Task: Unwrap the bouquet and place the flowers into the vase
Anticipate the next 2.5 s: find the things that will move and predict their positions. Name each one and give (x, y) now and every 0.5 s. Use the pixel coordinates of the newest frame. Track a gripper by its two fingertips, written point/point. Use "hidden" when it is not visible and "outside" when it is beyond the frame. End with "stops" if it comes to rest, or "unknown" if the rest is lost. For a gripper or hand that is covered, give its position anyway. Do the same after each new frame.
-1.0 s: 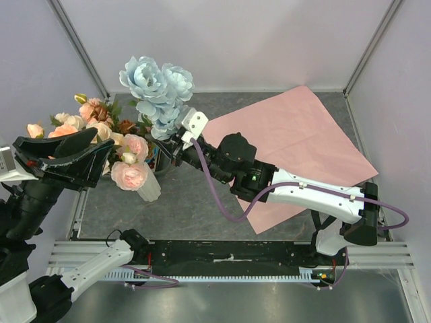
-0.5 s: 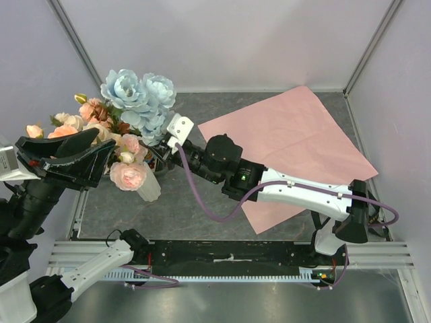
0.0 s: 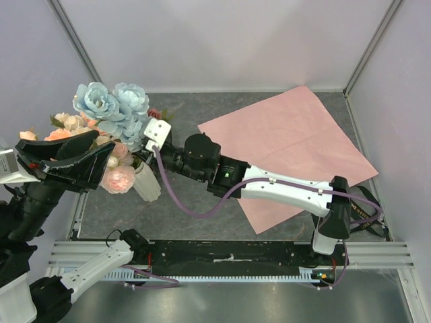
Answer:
blue flower bunch: (114, 116) (98, 125) (97, 130) (99, 134) (106, 136) (111, 138)
peach and pink flower bunch: (86, 145) (76, 145) (72, 146) (71, 146) (74, 145) (77, 144)
robot's left gripper: (101, 129)/(115, 139) (94, 133)/(109, 143) (93, 133)/(107, 143) (87, 133)/(101, 143) (99, 124)/(113, 138) (118, 118)/(130, 135)
robot's right gripper: (128, 147)/(128, 147) (122, 156)/(122, 156) (121, 159)/(122, 157) (122, 172)/(130, 157) (131, 186)/(145, 160) (176, 180)/(195, 157)

